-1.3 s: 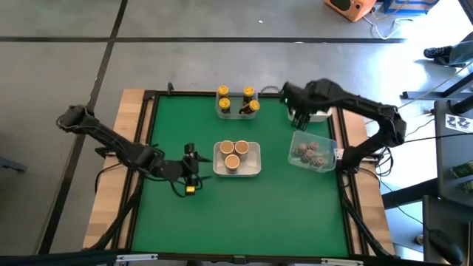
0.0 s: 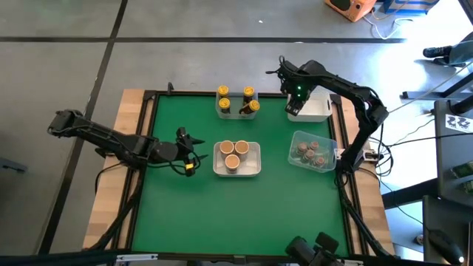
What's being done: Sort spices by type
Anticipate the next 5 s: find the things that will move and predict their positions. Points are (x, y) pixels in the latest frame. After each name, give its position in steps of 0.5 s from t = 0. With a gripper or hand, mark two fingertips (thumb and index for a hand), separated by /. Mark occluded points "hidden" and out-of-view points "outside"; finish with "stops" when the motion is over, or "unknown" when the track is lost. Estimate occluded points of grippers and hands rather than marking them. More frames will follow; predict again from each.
robot's left gripper: (205, 143)/(208, 154) (205, 143)/(208, 154) (205, 143)/(208, 154) (205, 143)/(208, 154) (206, 146)/(207, 151) (205, 151)/(205, 151) (197, 142)/(197, 143) (195, 144)/(195, 144) (191, 142)/(191, 142) (188, 144)/(188, 144) (187, 135)/(187, 136)
robot's right gripper: (297, 107)/(302, 100) (294, 110)/(299, 103) (290, 112)/(297, 102) (297, 106)/(305, 96) (296, 108)/(301, 102) (294, 124)/(294, 123) (295, 125)/(295, 125) (289, 145)/(289, 145) (295, 147)/(295, 147) stops

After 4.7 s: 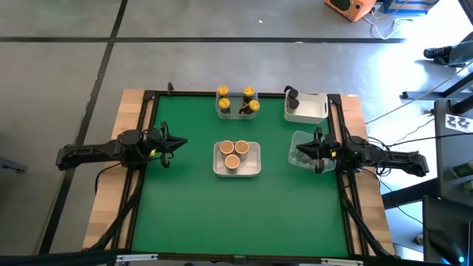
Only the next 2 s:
human hand: outside outside outside (441, 260)/(438, 246) (436, 249)/(438, 238)

